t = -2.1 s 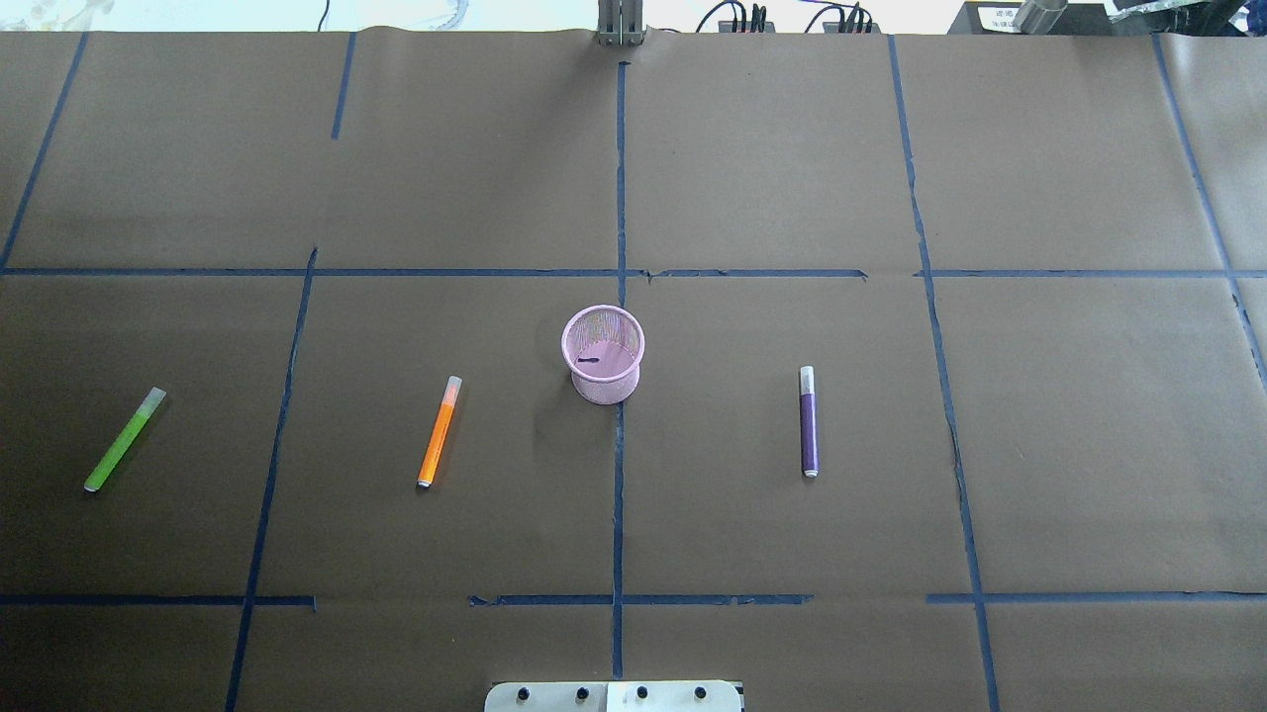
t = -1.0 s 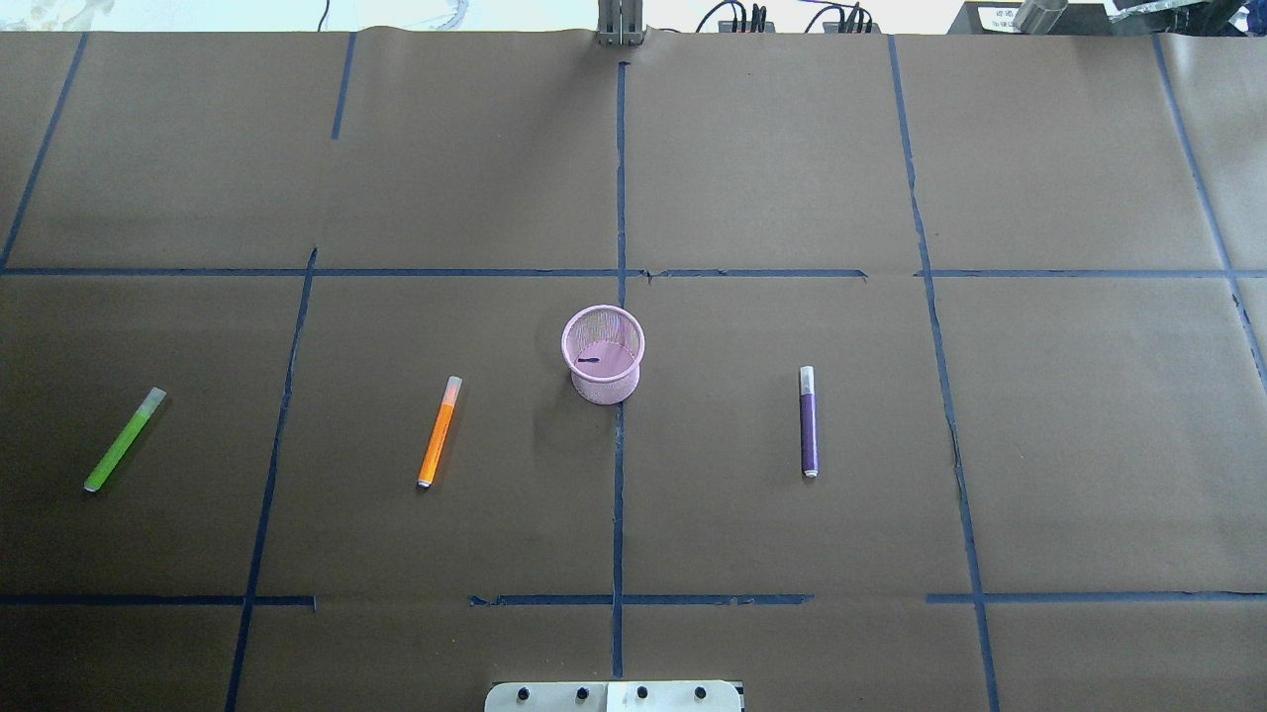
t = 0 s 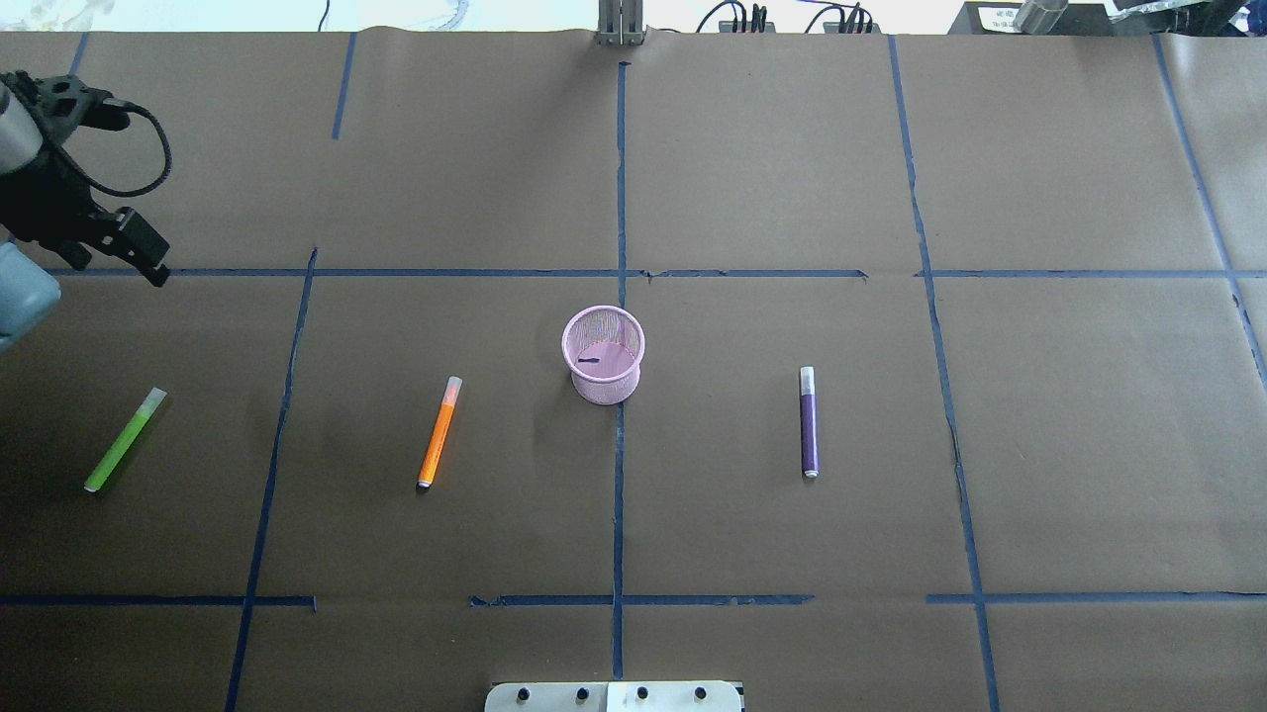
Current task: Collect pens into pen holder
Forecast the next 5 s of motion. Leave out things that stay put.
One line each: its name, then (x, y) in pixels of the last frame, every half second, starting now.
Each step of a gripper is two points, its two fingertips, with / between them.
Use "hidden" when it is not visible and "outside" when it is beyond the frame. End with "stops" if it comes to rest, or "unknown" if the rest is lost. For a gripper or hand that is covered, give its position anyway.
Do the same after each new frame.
robot's left gripper: (79, 264)/(152, 279) (123, 277)/(192, 294) (122, 280)/(191, 297) (124, 284)/(190, 302) (117, 296)/(177, 316) (106, 308)/(163, 329) (72, 349)/(132, 371) (87, 381)/(146, 408) (101, 404)/(160, 432) (104, 406)/(161, 434) (120, 413)/(157, 431)

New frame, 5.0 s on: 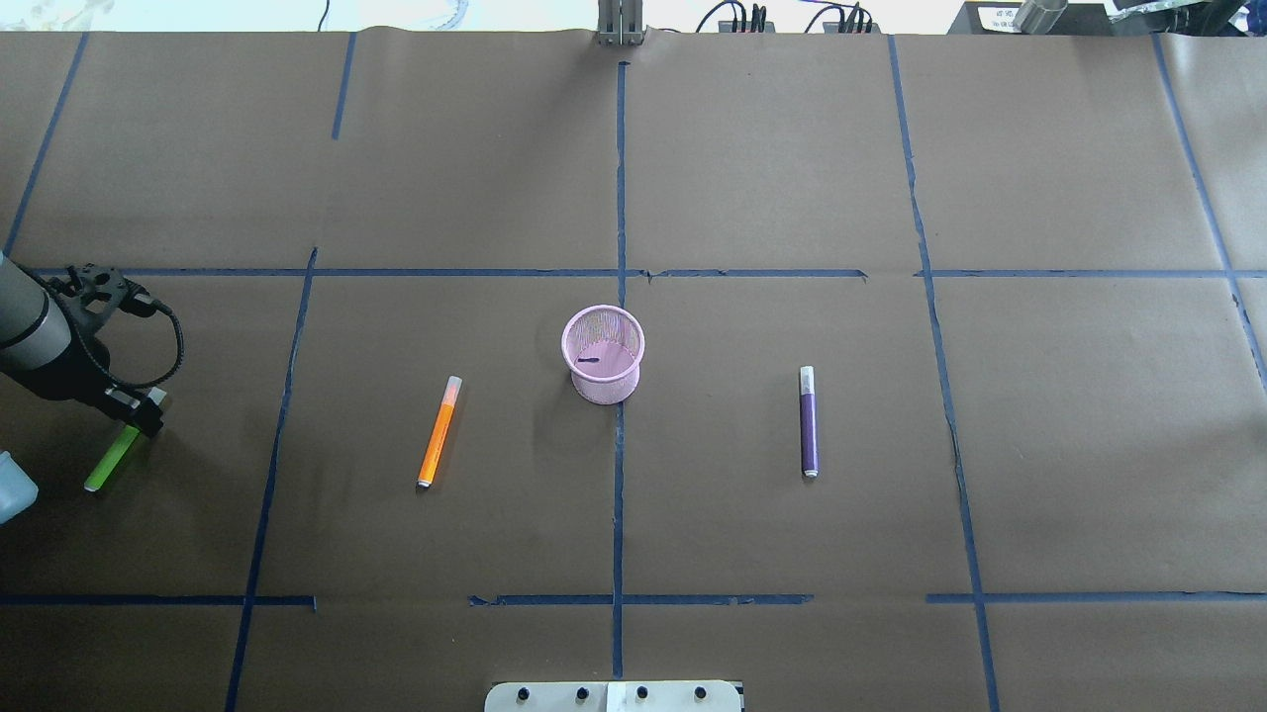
green marker: (125, 439) (125, 439) (125, 439) (125, 439) (129, 435) (158, 403) (258, 307) (371, 242) (437, 219) (538, 219) (615, 298)
robot's left gripper: (120, 412)/(157, 431) (125, 417)/(153, 430) (129, 419)/(148, 429) (133, 421)/(144, 426) (140, 420)/(151, 425) (157, 389)/(168, 394) (267, 284)/(276, 290) (378, 218)/(389, 223) (478, 189)/(488, 193) (589, 225)/(599, 229) (613, 277)/(622, 282)

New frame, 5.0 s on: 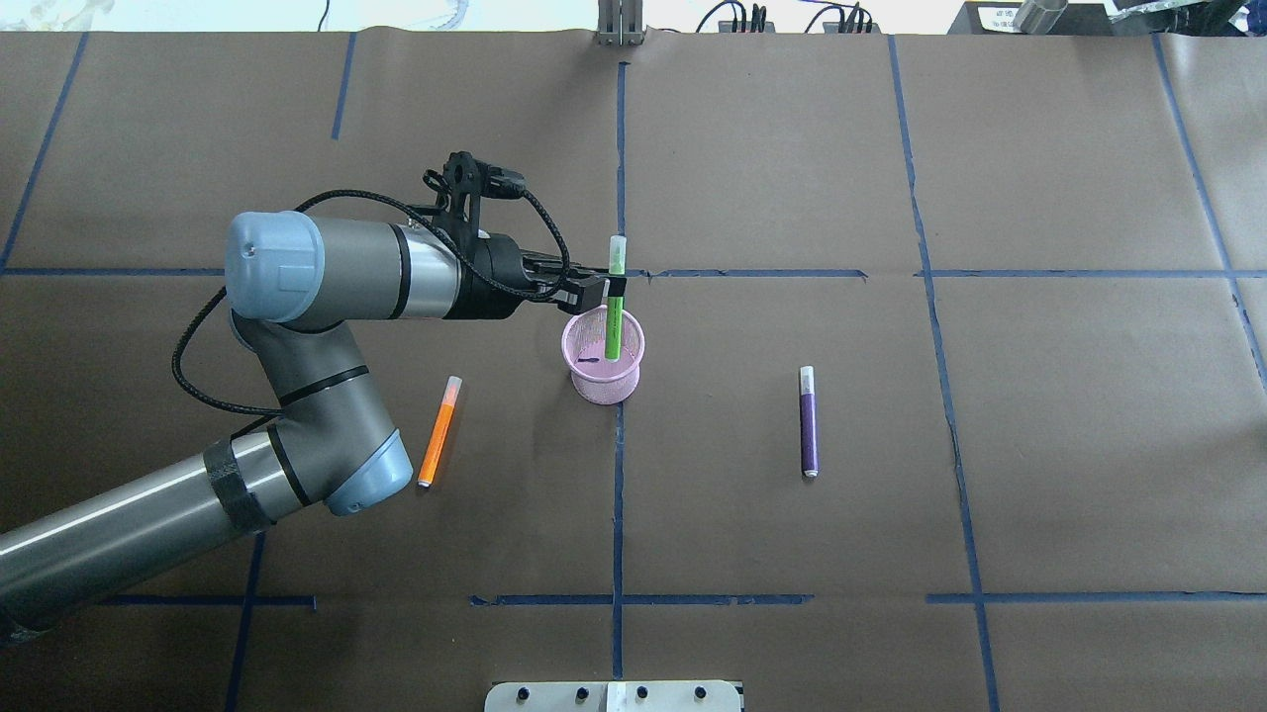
green marker: (616, 299) (610, 295) (608, 312) (606, 330) (604, 344) stops
robot's left gripper: (613, 277)/(622, 282) (603, 274)/(612, 278) (596, 270)/(608, 276) (570, 259)/(618, 279) (536, 212)/(588, 220) (413, 130)/(473, 123) (338, 120)/(400, 101) (350, 139)/(414, 120) (352, 142)/(416, 123) (377, 196)/(443, 181) (401, 276)/(469, 275)

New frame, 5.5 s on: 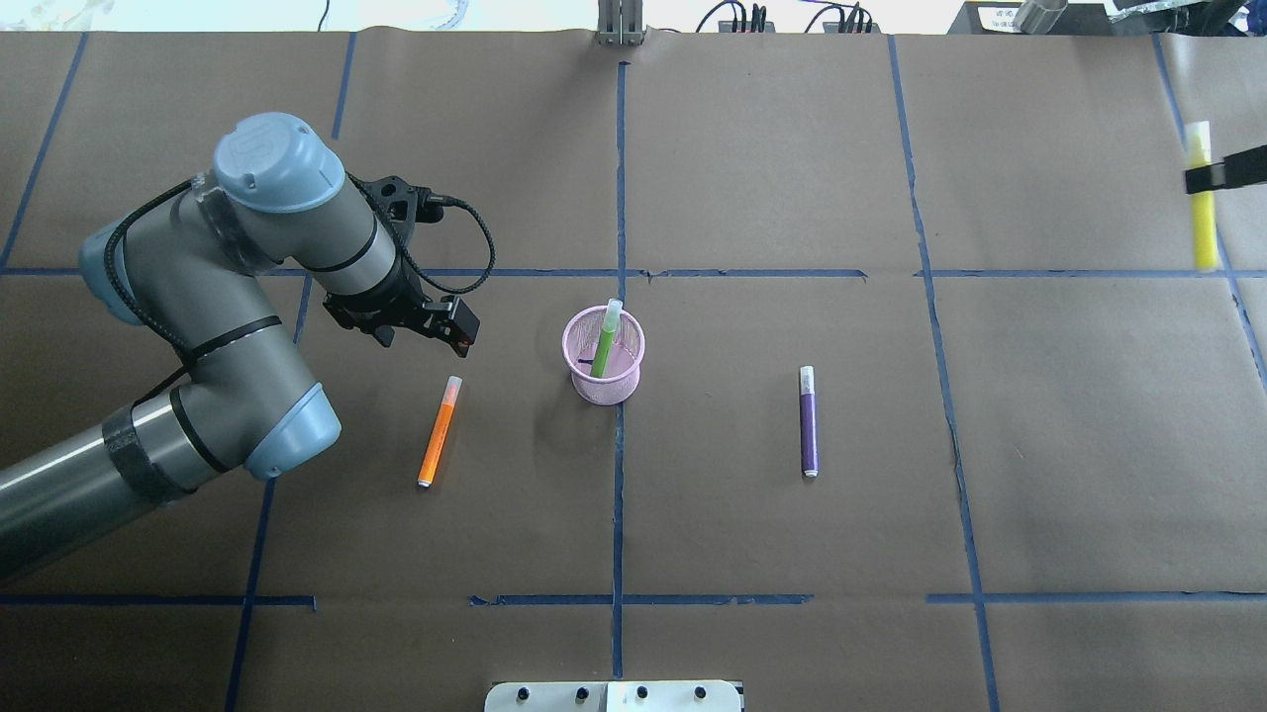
yellow marker: (1202, 196) (1005, 194) (808, 192) (659, 231) (628, 244) (611, 258) (593, 274) (579, 290) (591, 314) (602, 337) (606, 344)
robot's left gripper: (393, 343)/(462, 353) (388, 361)/(457, 376) (387, 374)/(455, 391) (390, 390)/(456, 408) (390, 402)/(456, 421) stops
robot's right gripper: (1163, 179)/(1175, 177) (917, 161)/(930, 160) (724, 186)/(739, 185) (640, 219)/(656, 216) (615, 235)/(631, 231) (586, 223)/(602, 219) (578, 231)/(593, 228) (565, 280)/(579, 276) (573, 295)/(587, 291) (571, 290)/(599, 282) (565, 271)/(637, 255)

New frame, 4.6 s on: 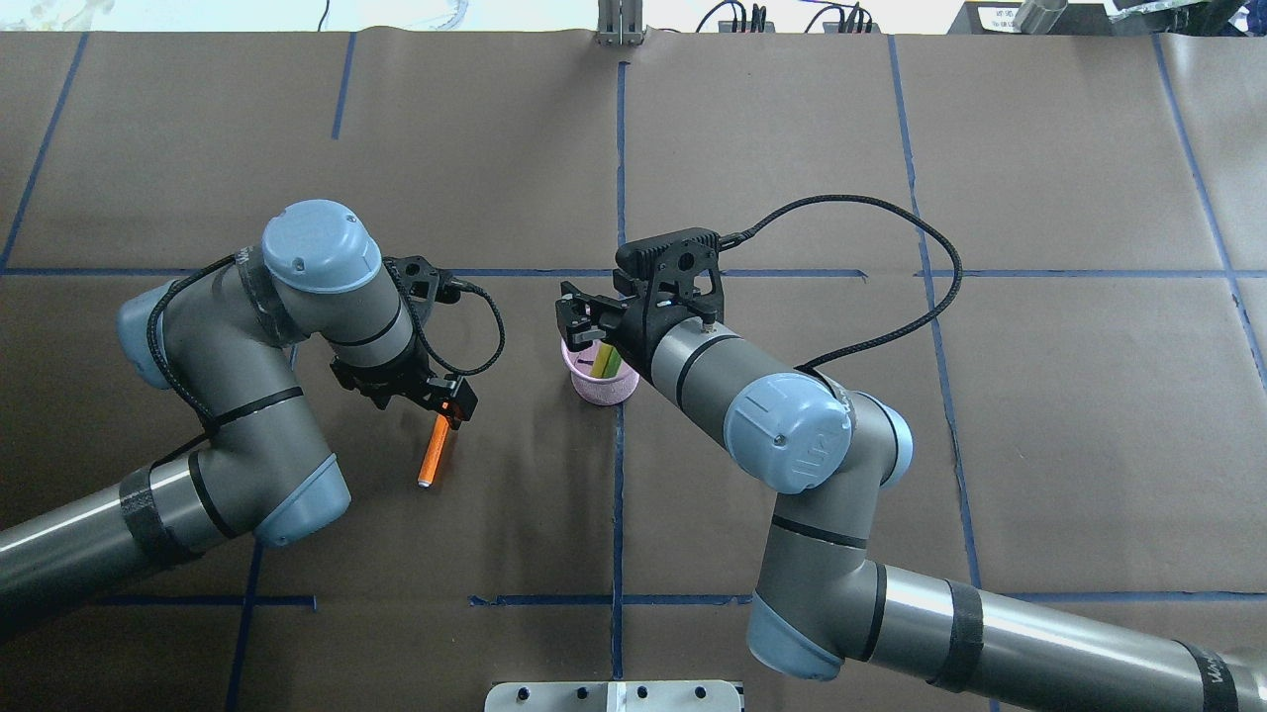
orange marker: (440, 431) (440, 431) (439, 431) (436, 430) (433, 428) (428, 425) (423, 396) (424, 337) (451, 273) (502, 229) (557, 214)
robot's left gripper: (390, 403)/(456, 422) (391, 406)/(457, 425) (398, 410)/(456, 427) (411, 415)/(448, 426) (419, 417)/(442, 424) (424, 418)/(436, 422) (422, 391)/(435, 394) (420, 322)/(434, 325) (448, 251)/(462, 254) (498, 214)/(512, 216) (550, 203)/(563, 204)
robot's right gripper: (568, 288)/(607, 278) (571, 254)/(646, 238) (603, 201)/(678, 187) (609, 192)/(685, 179) (609, 191)/(685, 178) (610, 189)/(686, 176) (659, 187)/(732, 175) (718, 239)/(793, 228) (761, 314)/(838, 303) (771, 373)/(847, 360) (791, 405)/(864, 391)

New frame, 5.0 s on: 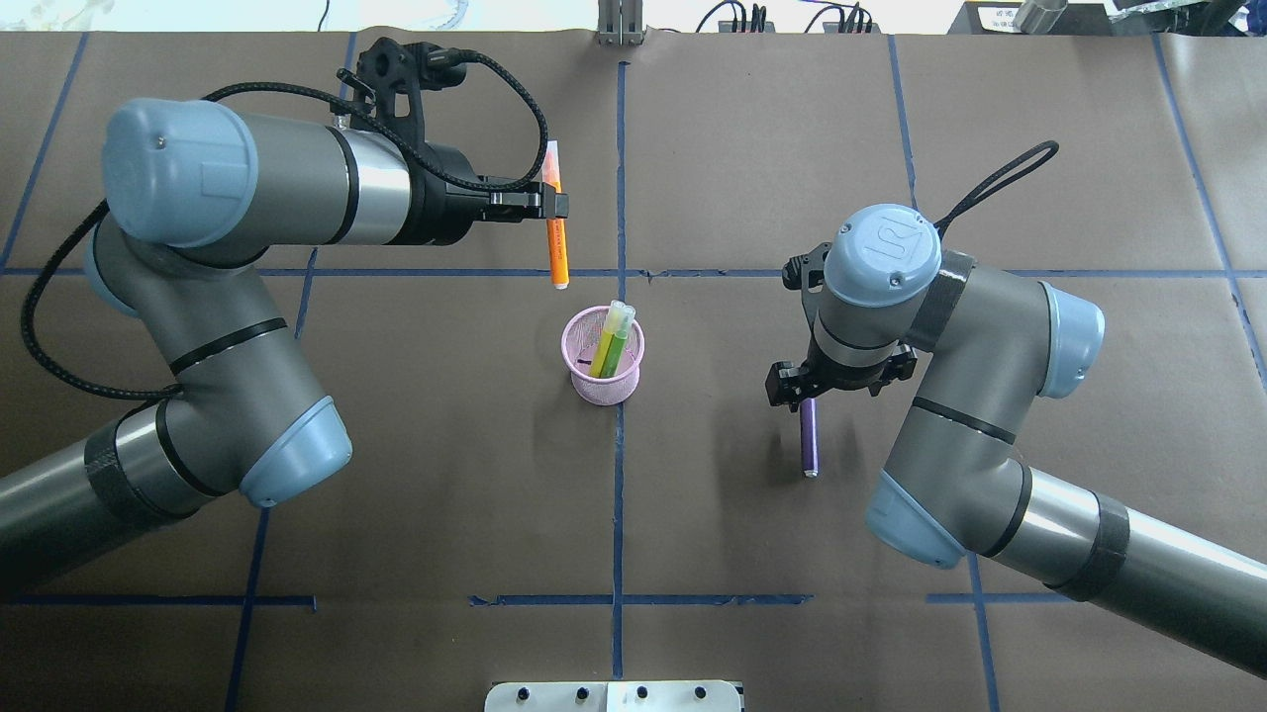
orange marker: (556, 214) (574, 224) (591, 235) (586, 231) (577, 223) (575, 241) (573, 263) (575, 287) (595, 324) (607, 355) (606, 370)
robot's left gripper: (549, 204)/(563, 204) (570, 211)/(583, 211) (588, 226)/(601, 227) (584, 199)/(595, 199) (566, 229)/(576, 229) (572, 247)/(581, 248) (566, 263)/(575, 264) (575, 280)/(584, 282) (570, 284)/(597, 289) (556, 283)/(607, 292) (545, 242)/(607, 247)
robot's right gripper: (791, 404)/(864, 390) (769, 406)/(842, 402) stops

